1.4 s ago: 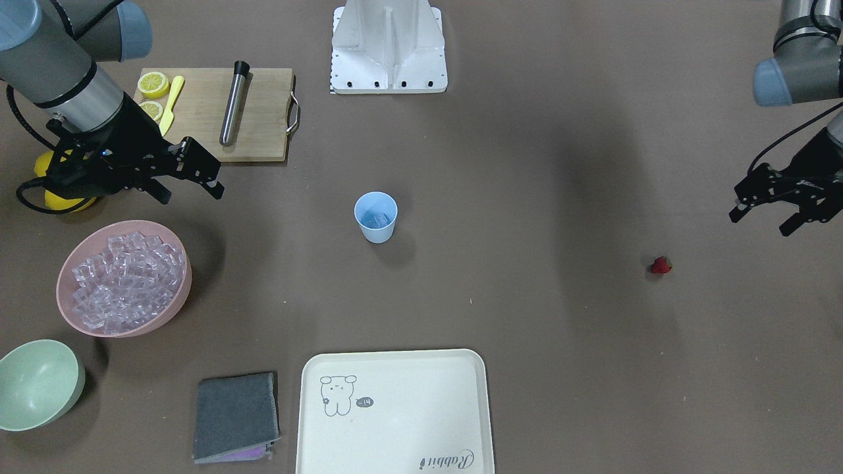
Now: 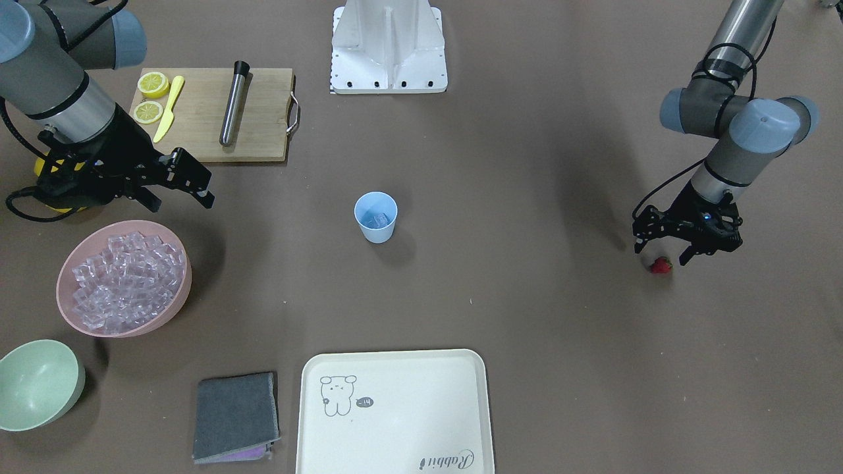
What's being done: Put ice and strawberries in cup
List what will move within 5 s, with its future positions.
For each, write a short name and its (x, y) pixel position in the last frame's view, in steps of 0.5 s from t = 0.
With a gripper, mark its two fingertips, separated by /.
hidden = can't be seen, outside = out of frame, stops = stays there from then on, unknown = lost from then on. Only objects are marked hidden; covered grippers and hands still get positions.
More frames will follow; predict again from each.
red strawberry: (660, 266) (656, 266) (648, 267) (638, 268) (625, 267) (561, 252) (496, 233) (430, 211) (374, 195) (376, 209) (378, 224)
robot's left gripper: (681, 264)/(638, 252) (669, 265)/(646, 259) (669, 268)/(655, 265) (673, 267)/(659, 263) (619, 264)/(605, 259) (508, 230)/(493, 226) (409, 184)/(394, 181) (384, 183)/(369, 180) (384, 192)/(368, 189) (388, 199)/(372, 197) (401, 198)/(357, 191)
robot's right gripper: (210, 205)/(161, 208) (211, 205)/(162, 208) (210, 206)/(161, 209) (209, 207)/(160, 210) (209, 208)/(160, 211) (206, 211)/(157, 213) (203, 216)/(154, 217) stops

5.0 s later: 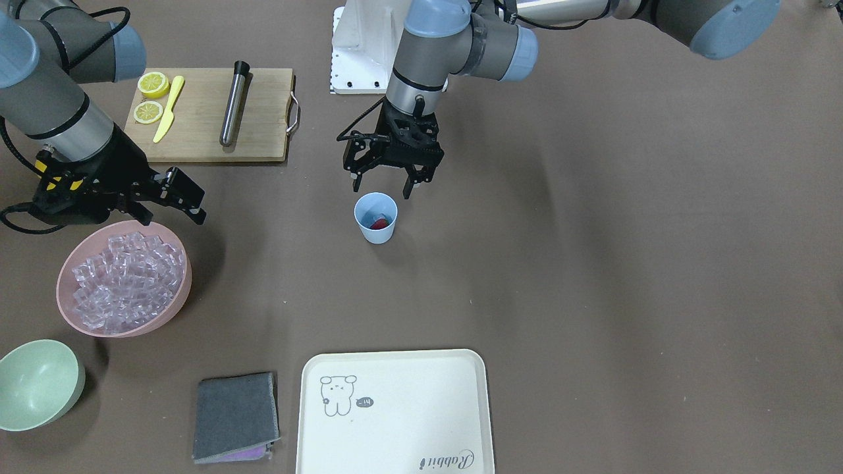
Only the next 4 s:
robot's left gripper: (403, 198)/(357, 191) (469, 240)/(416, 229) (578, 282)/(522, 272) (755, 279)/(695, 270) outside outside outside stops
robot's right gripper: (201, 221)/(152, 222) (182, 224)/(131, 226) (101, 238)/(46, 243) outside outside outside stops

